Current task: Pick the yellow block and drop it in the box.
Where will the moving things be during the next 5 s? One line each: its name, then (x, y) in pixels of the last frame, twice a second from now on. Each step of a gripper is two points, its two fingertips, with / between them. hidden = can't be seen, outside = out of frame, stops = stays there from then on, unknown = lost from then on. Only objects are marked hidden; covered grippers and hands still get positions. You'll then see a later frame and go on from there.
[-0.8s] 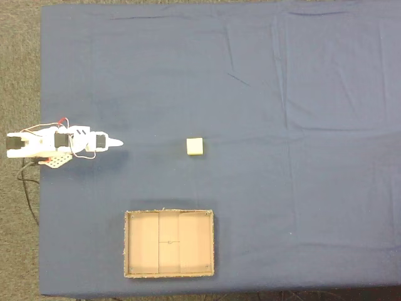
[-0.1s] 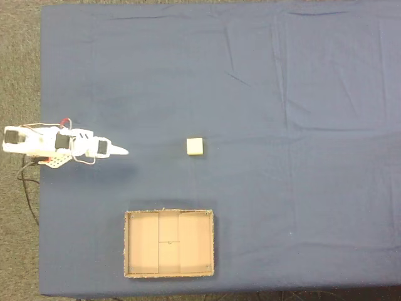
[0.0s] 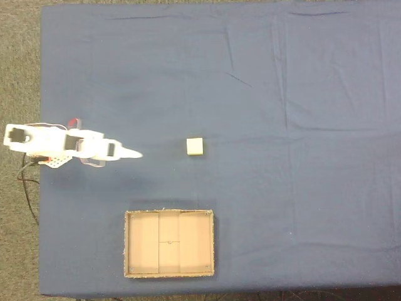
yellow block: (195, 147) (195, 147) (195, 147) (197, 147) (189, 141) (183, 181) (177, 221) (171, 262) stops
gripper: (132, 156)/(141, 155) (179, 147)/(195, 142) (187, 150)/(203, 145) (187, 150)/(198, 147) (180, 145)/(190, 141) (130, 222)/(138, 222) (142, 254)/(152, 256) (153, 227)/(166, 228) (126, 144)/(126, 144) (122, 144)/(122, 144) (122, 145)/(122, 145)

